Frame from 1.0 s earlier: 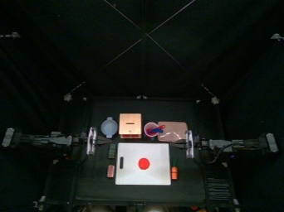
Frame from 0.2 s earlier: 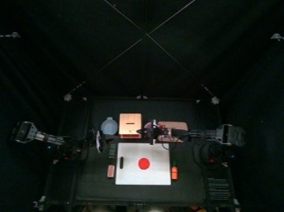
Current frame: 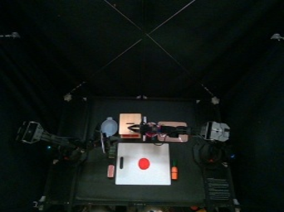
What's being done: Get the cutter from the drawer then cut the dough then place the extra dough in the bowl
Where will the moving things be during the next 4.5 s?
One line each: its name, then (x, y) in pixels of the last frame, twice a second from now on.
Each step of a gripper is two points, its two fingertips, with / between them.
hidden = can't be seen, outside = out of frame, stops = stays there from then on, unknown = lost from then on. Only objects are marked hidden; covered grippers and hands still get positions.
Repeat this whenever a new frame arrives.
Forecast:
left gripper: (121, 138)/(121, 139) (130, 141)/(129, 141) (134, 142)/(131, 142) (133, 140)/(129, 140) (133, 139)/(129, 138) (132, 138)/(128, 138) (132, 137)/(128, 137) (131, 137)/(129, 137) (132, 138)/(130, 138) (132, 139)/(130, 139)

